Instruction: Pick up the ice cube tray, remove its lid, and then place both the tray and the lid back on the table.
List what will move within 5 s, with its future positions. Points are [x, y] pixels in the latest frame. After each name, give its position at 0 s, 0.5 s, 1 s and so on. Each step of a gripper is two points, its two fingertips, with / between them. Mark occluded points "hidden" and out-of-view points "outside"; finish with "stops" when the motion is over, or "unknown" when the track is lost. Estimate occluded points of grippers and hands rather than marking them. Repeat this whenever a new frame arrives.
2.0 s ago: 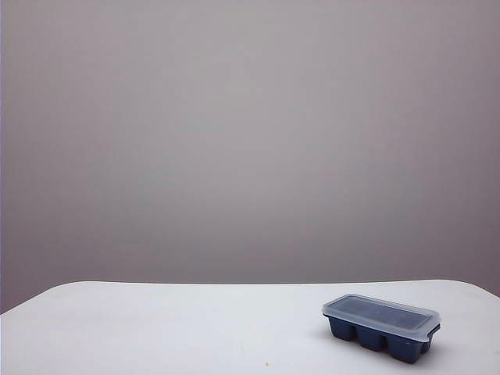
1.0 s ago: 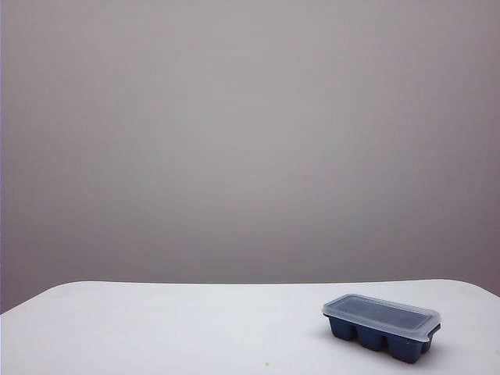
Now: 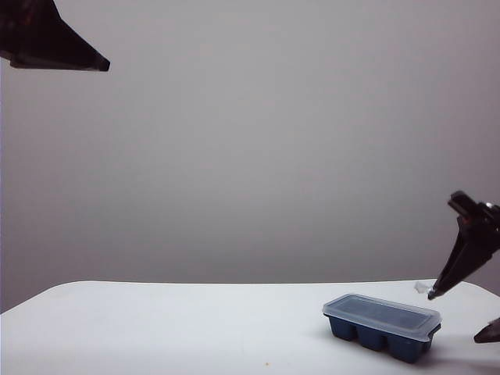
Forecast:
dark blue ice cube tray: [381, 329] [379, 325] [337, 271] [271, 153] [188, 105] [167, 97] [164, 94] [163, 92] [167, 91] stops
translucent plastic lid: [381, 316] [379, 311] [338, 259] [274, 142] [192, 93] [171, 82] [168, 78] [167, 76] [171, 76] stops
robot's left gripper: [107, 65]/[107, 64] [109, 76]/[110, 76] [111, 88]/[112, 88] [119, 80]/[122, 86] [141, 95]/[139, 89] [161, 94]/[156, 86] [162, 101]/[158, 95] [162, 99]/[159, 96] [161, 97]/[163, 99] [163, 91]/[166, 95] [161, 92]/[165, 94]
robot's right gripper: [431, 293]/[476, 334] [415, 298]/[445, 332] [397, 313]/[401, 318] [322, 158]/[322, 163] [240, 117]/[241, 123] [225, 111]/[225, 117] [222, 109]/[222, 115] [222, 93]/[222, 127] [277, 91]/[276, 140] [239, 80]/[237, 119] [237, 101]/[237, 104]

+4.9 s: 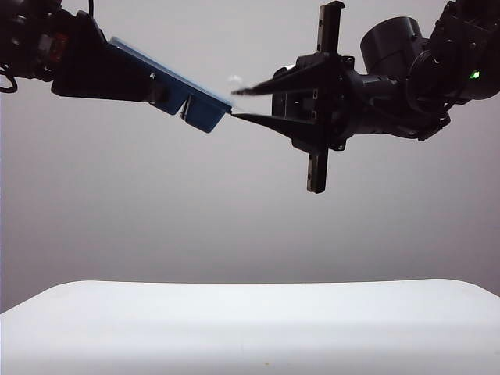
dark blue ice cube tray: [168, 87] [166, 90] [170, 98] [164, 126] [194, 191] [196, 277] [150, 330] [135, 345] stops
translucent plastic lid: [173, 73] [171, 73] [199, 72] [274, 88] [336, 190] [348, 279] [352, 317] [353, 328] stops
robot's left gripper: [163, 92]/[166, 94] [163, 97]/[167, 99] [165, 108]/[167, 107] [157, 129]/[158, 135] [190, 188]/[190, 201] [191, 273]/[198, 289] [166, 315]/[172, 339] [149, 288]/[160, 321] [77, 84]/[111, 96] outside outside
robot's right gripper: [236, 92]/[235, 111] [236, 99]/[236, 102] [239, 61]/[239, 64] [328, 80]/[328, 82] [387, 180]/[387, 182] [399, 267]/[399, 269] [405, 286]/[411, 298] [402, 269]/[406, 280] [444, 118]/[445, 119] outside outside

